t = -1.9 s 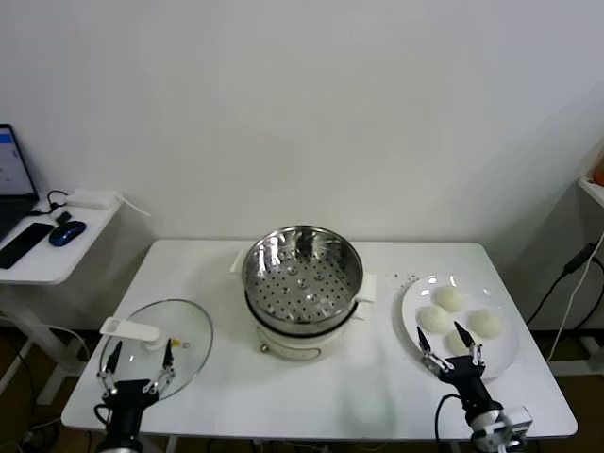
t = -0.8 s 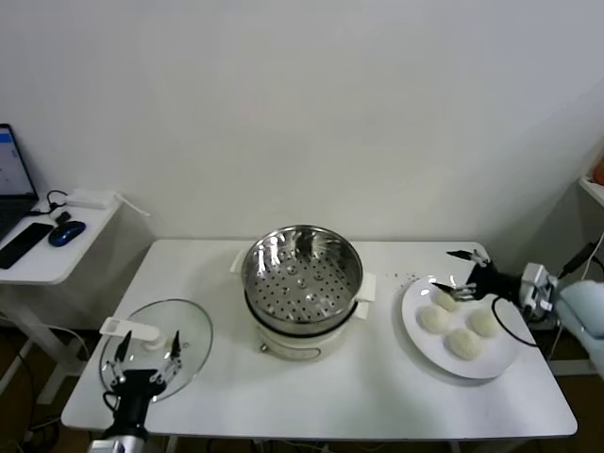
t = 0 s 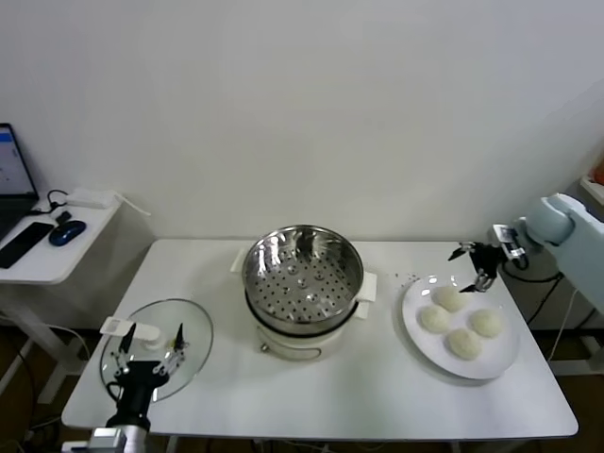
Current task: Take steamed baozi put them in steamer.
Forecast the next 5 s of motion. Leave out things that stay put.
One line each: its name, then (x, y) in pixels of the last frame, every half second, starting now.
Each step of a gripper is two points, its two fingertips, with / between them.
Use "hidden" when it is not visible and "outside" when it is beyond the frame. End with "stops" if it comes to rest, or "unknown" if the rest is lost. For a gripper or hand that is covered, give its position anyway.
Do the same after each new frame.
white steamed baozi: (449, 298) (449, 298) (449, 298) (449, 298) (449, 296) (447, 289) (445, 283) (400, 258) (354, 233) (316, 245) (305, 254)
robot's left gripper: (135, 319)/(180, 319) (135, 318)/(180, 319) (134, 321)/(180, 321) (134, 321)/(180, 320) (133, 322)/(179, 321) (133, 323)/(178, 322) (128, 322)/(174, 320) (129, 321)/(175, 320) (127, 321)/(174, 320) (124, 321)/(171, 319) (125, 326)/(171, 324)
robot's right gripper: (450, 260)/(462, 292) (448, 267)/(460, 297) (445, 277)/(457, 306) (446, 281)/(458, 311) (448, 285)/(457, 311) (448, 285)/(457, 308) (436, 268)/(447, 291) (392, 233)/(412, 254) (331, 227)/(358, 240) (298, 240)/(326, 247) (291, 248)/(318, 252)

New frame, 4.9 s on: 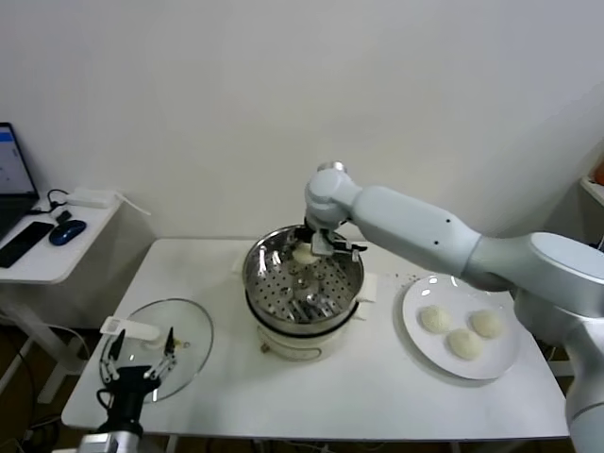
white steamed baozi: (434, 319) (434, 319) (434, 319) (434, 319) (434, 319) (434, 319) (434, 319) (434, 319) (430, 306) (425, 293) (421, 279)
robot's right gripper: (292, 247)/(320, 251) (289, 252)/(317, 255) (288, 249)/(321, 252) (331, 228)/(365, 241) (402, 245)/(420, 276) (432, 275)/(441, 306) (434, 295)/(442, 325) (434, 302)/(442, 332) (434, 306)/(441, 331) (433, 300)/(439, 324) (416, 261)/(422, 286)

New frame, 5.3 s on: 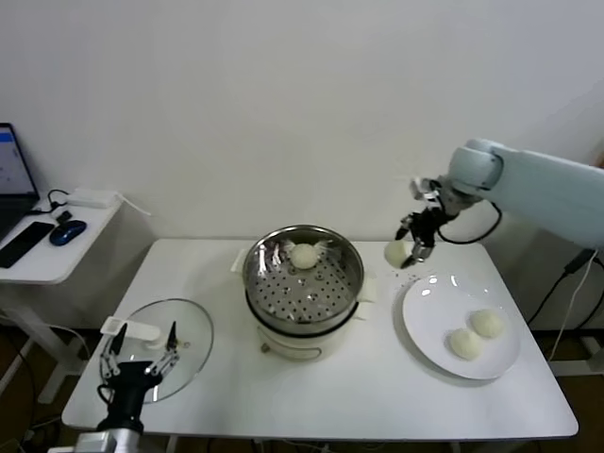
white steamed baozi: (398, 253) (331, 245) (285, 263) (280, 272) (275, 280) stops
robot's left gripper: (126, 319)/(173, 317) (135, 320)/(182, 319) (136, 322)/(183, 321) (136, 323)/(183, 322) (136, 323)/(183, 323) (136, 323)/(183, 322) (139, 320)/(186, 320) (132, 315)/(179, 314) (130, 316)/(178, 316) stops
robot's right gripper: (391, 237)/(397, 263) (325, 234)/(332, 260) (282, 253)/(288, 278) (274, 264)/(280, 289) (274, 267)/(279, 291) (274, 262)/(281, 291) (316, 244)/(327, 275) (397, 251)/(412, 283) (448, 289)/(463, 322) (465, 316)/(481, 349) (462, 322)/(476, 355)

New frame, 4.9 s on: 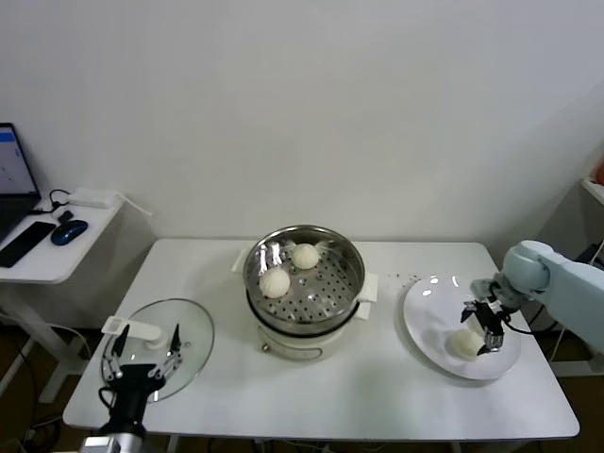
white steamed baozi: (464, 344) (464, 344) (464, 344) (464, 341) (448, 310) (394, 254) (357, 270) (320, 286) (311, 306) stops
robot's right gripper: (463, 321)/(478, 354) (461, 325)/(476, 358) (460, 330)/(472, 358) (460, 327)/(472, 353) (437, 295)/(452, 321) (378, 242)/(405, 261) (313, 246)/(345, 251) (295, 284)/(326, 280) (294, 304)/(324, 299) (293, 311)/(324, 305) (288, 307)/(326, 301)

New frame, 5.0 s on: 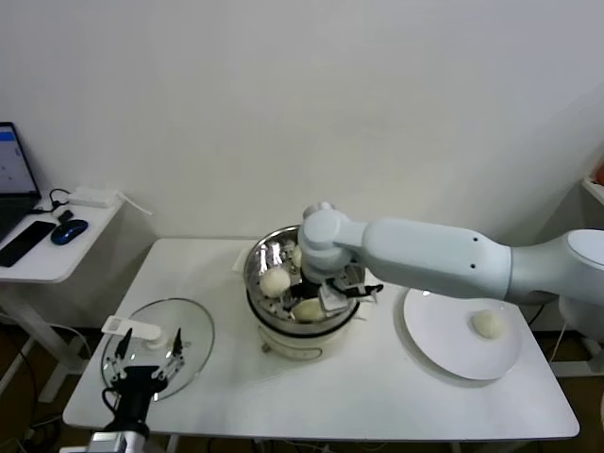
white steamed baozi: (487, 323) (487, 323) (487, 323) (487, 323) (487, 323) (487, 323) (487, 323) (487, 323) (486, 318) (474, 298) (423, 256)
robot's left gripper: (131, 324)/(178, 323) (133, 321)/(180, 321) (143, 313)/(190, 314) (146, 312)/(192, 315) (148, 316)/(193, 318) (147, 318)/(192, 320) (147, 320)/(193, 322) (147, 321)/(193, 323) (146, 322)/(192, 323) (145, 320)/(191, 321) (149, 313)/(196, 314)
robot's right gripper: (288, 307)/(326, 301) (298, 280)/(337, 282) (359, 246)/(386, 276) (446, 255)/(460, 288) (484, 285)/(499, 318) (488, 295)/(502, 327) (484, 303)/(497, 334) (485, 308)/(497, 335) (486, 310)/(496, 334) (476, 288)/(484, 312) (422, 240)/(428, 265)

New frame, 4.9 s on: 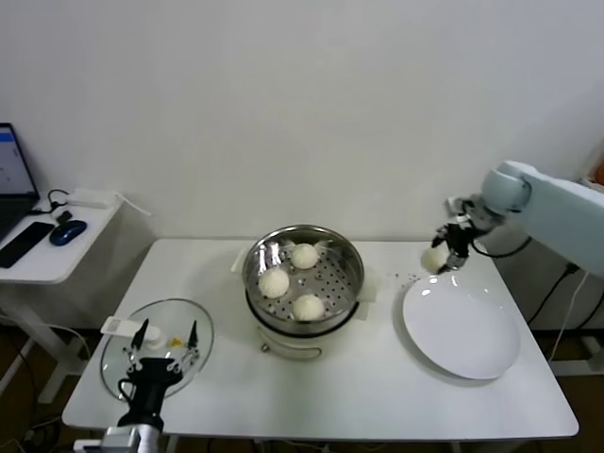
white steamed baozi: (435, 260) (376, 240) (343, 255) (334, 277) stops
robot's left gripper: (148, 315)/(194, 316) (160, 304)/(206, 307) (164, 305)/(210, 308) (162, 308)/(208, 310) (164, 307)/(209, 310) (165, 307)/(210, 310) (163, 304)/(209, 307) (156, 304)/(202, 307) (155, 307)/(201, 309) (149, 310)/(196, 312) (141, 316)/(187, 316)
robot's right gripper: (435, 249)/(441, 273) (377, 227)/(382, 251) (344, 241)/(349, 265) (334, 262)/(339, 286) (334, 268)/(339, 292) (332, 264)/(338, 293) (331, 247)/(336, 277) (339, 223)/(337, 256) (374, 200)/(355, 230) (411, 227)/(379, 243) (438, 285)/(403, 292)

